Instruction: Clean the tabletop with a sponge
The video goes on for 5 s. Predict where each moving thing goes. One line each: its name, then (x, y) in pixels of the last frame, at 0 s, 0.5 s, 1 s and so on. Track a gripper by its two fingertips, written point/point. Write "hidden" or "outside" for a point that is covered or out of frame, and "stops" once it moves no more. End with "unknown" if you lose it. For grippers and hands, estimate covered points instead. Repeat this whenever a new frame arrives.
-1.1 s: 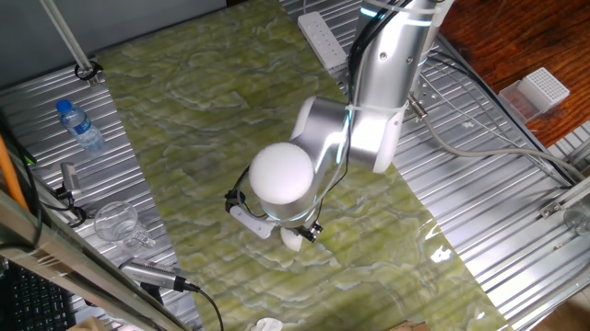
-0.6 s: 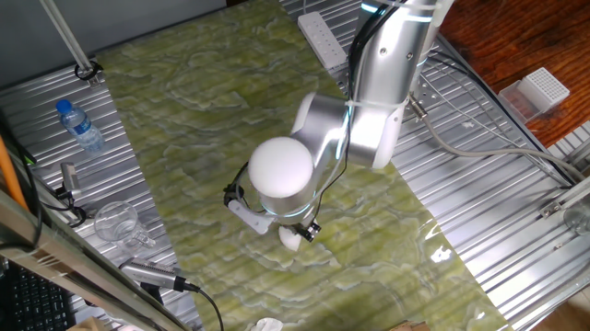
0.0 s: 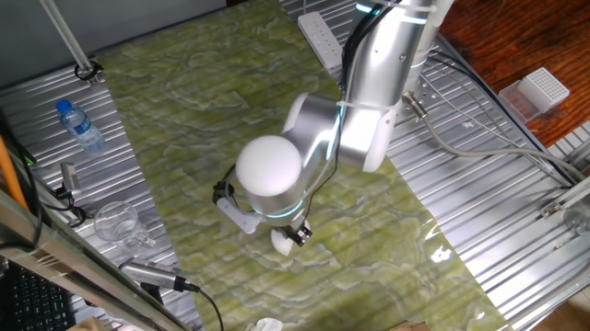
white sponge: (289, 235) (275, 245) (266, 252) (262, 257) (264, 257) (266, 257) (269, 253) (275, 249) (281, 244) (291, 234) (301, 223)
gripper: (290, 233)/(288, 232) (276, 243)/(275, 241) (265, 252)/(263, 251) (263, 257)/(261, 255) (263, 259)/(261, 257) (266, 255)/(264, 254) (270, 252)/(268, 251) (274, 249)/(272, 248) (284, 242)/(281, 241) (293, 232)/(291, 231) (304, 222)/(302, 221)

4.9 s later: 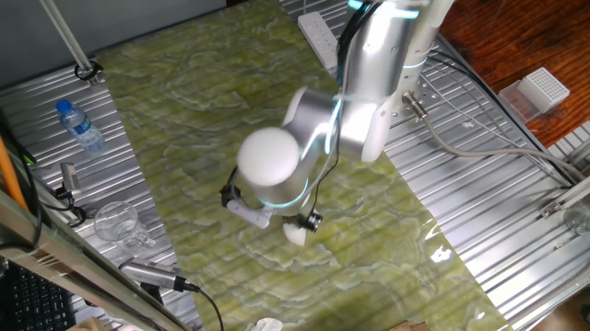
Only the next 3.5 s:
white sponge: (300, 224) (304, 218) (305, 211) (303, 209) stops
gripper: (302, 224)/(300, 223) (307, 217)/(305, 216) (308, 209)/(306, 208) (307, 209)/(305, 208) (304, 210)/(301, 208) (310, 214)/(296, 204) (316, 216)/(292, 198) (311, 213)/(297, 202)

